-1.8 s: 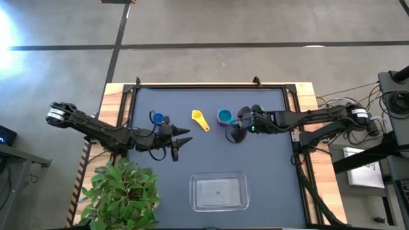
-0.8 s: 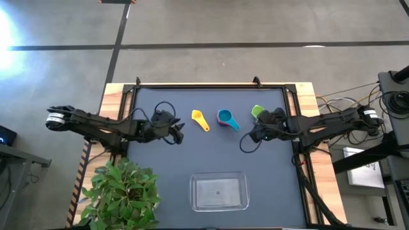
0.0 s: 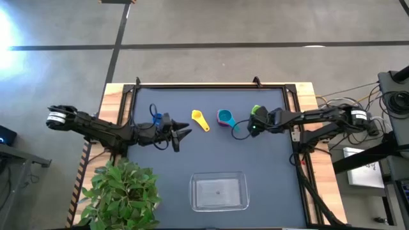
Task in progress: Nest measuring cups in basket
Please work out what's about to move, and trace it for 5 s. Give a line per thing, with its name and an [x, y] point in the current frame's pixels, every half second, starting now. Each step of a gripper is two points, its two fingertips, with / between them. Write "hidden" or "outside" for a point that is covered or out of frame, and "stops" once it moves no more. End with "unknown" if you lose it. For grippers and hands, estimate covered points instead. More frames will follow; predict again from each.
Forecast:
green measuring cup: [261, 115] [261, 115] [254, 112] [243, 108] [232, 112] [228, 116] stops
robot's left gripper: [189, 125]/[192, 130] [191, 126]/[193, 131] [191, 126]/[193, 131] [191, 127]/[193, 131] [191, 127]/[193, 131] [191, 127]/[193, 131] [190, 128]/[192, 133] [177, 126]/[181, 130] [164, 123]/[168, 126] [156, 122]/[160, 125] [157, 122]/[162, 127]
robot's right gripper: [257, 122]/[265, 117] [254, 122]/[263, 118] [256, 120]/[260, 118] [242, 115]/[245, 112] [233, 119]/[237, 116] [230, 123]/[234, 119] [230, 123]/[236, 116] [240, 127]/[246, 120] [243, 145]/[247, 137] stops

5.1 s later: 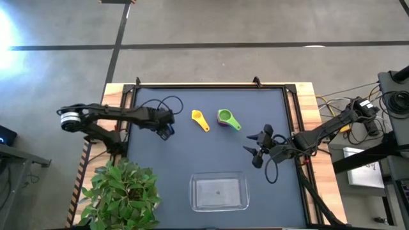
blue measuring cup: [162, 121] [164, 120] hidden hidden hidden [167, 117] [167, 117] [167, 117] [178, 114] [197, 110] [206, 123]
robot's left gripper: [157, 123]/[162, 128] [157, 125]/[162, 130] [162, 125]/[163, 125] [169, 120]/[169, 120] [163, 119]/[166, 123] [167, 116]/[172, 121] [158, 119]/[163, 124] [155, 119]/[159, 123] [170, 114]/[170, 115] [195, 117]/[195, 117] [199, 130]/[199, 130]
robot's right gripper: [244, 146]/[247, 138] [244, 147]/[247, 138] [243, 147]/[247, 138] [243, 147]/[247, 138] [243, 147]/[247, 139] [243, 147]/[247, 139] [244, 147]/[247, 139] [243, 147]/[247, 139] [244, 147]/[247, 139] [242, 142]/[246, 134] [235, 129]/[236, 121]

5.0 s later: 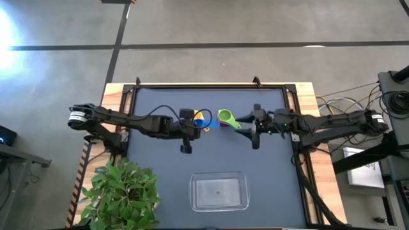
blue measuring cup: [206, 123] [206, 128] [206, 128] [206, 128] [207, 129] [212, 139] [215, 145] [215, 145] [215, 145] [215, 145] [210, 143]
robot's left gripper: [199, 130]/[199, 130] [199, 135]/[199, 135] [198, 135]/[198, 135] [198, 135]/[198, 135] [198, 135]/[198, 136] [191, 126]/[192, 133] [192, 131]/[193, 138] [197, 131]/[198, 137] [198, 133]/[199, 139] [193, 129]/[194, 136] [191, 128]/[192, 135]
robot's right gripper: [235, 129]/[236, 121] [220, 129]/[222, 119] [208, 131]/[209, 122] [207, 131]/[208, 122] [209, 129]/[209, 125] [214, 123]/[214, 123] [222, 127]/[222, 127] [223, 139]/[222, 134] [214, 143]/[212, 136] [212, 142]/[211, 139] [208, 140]/[208, 140]

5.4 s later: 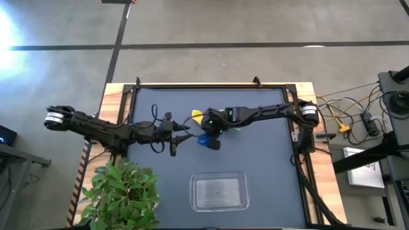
blue measuring cup: [208, 138] [222, 111] [229, 117] stops
yellow measuring cup: [200, 119] [200, 119] [200, 119] [200, 119] [200, 119] [200, 119] [201, 119] [205, 119] [215, 116] [225, 117] [229, 119]
robot's right gripper: [206, 134]/[206, 134] [222, 106]/[222, 106] [231, 110]/[231, 110] [227, 110]/[230, 108] [207, 110]/[211, 104] [198, 113]/[202, 107] [198, 116]/[202, 110] [200, 112]/[200, 112] [209, 105]/[209, 105] [226, 109]/[226, 109] [226, 109]/[227, 108]

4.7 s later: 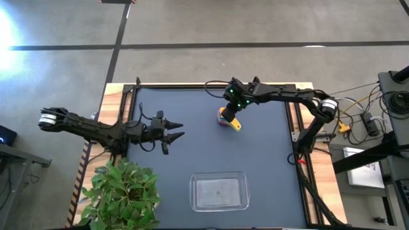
green measuring cup: [228, 118] [228, 118] [228, 118] [228, 118] [228, 118] [228, 118] [227, 118] [226, 118] [224, 119] [221, 128] [219, 147]
yellow measuring cup: [229, 118] [229, 119] [229, 119] [229, 119] [229, 119] [228, 119] [228, 118] [227, 117] [225, 118] [222, 126] [220, 145]
teal measuring cup: [228, 119] [228, 119] [228, 119] [228, 119] [228, 119] [227, 119] [226, 119] [225, 119] [224, 121] [221, 129] [219, 149]
pink and purple nested measuring cups: [226, 120] [226, 120] [226, 120] [226, 120] [226, 120] [226, 120] [225, 120] [225, 120] [223, 122] [221, 131] [218, 150]
robot's right gripper: [226, 109]/[226, 109] [225, 110]/[227, 106] [228, 119]/[233, 112] [229, 122]/[236, 112] [229, 126]/[236, 116] [228, 126]/[235, 117] [231, 125]/[236, 117] [233, 123]/[235, 119] [229, 125]/[231, 121] [229, 132]/[231, 128] [228, 152]/[229, 147]

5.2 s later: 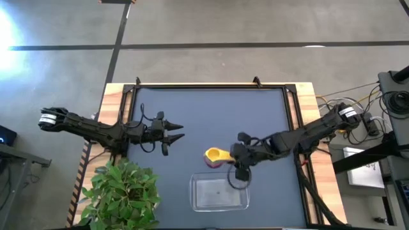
green measuring cup: [219, 157] [217, 177] [215, 188] [215, 191] [219, 192] stops
yellow measuring cup: [219, 155] [217, 175] [215, 187] [215, 189] [219, 190] stops
teal measuring cup: [218, 158] [216, 178] [215, 190] [214, 192] [218, 192] stops
pink and purple nested measuring cups: [217, 160] [215, 180] [213, 192] [213, 193] [217, 193] stops
robot's left gripper: [184, 127]/[185, 134] [183, 126]/[185, 133] [183, 126]/[185, 133] [183, 126]/[185, 133] [183, 127]/[185, 133] [183, 124]/[184, 131] [166, 115]/[167, 122] [155, 120]/[155, 121] [153, 123]/[153, 123] [162, 131]/[162, 131] [163, 134]/[163, 134]
robot's right gripper: [228, 161]/[229, 155] [227, 185]/[227, 179] [224, 191]/[224, 185] [223, 195]/[222, 187] [225, 195]/[223, 181] [229, 165]/[229, 159] [252, 132]/[252, 132] [259, 133]/[259, 133] [263, 134]/[263, 134] [259, 141]/[259, 141] [258, 146]/[258, 145]

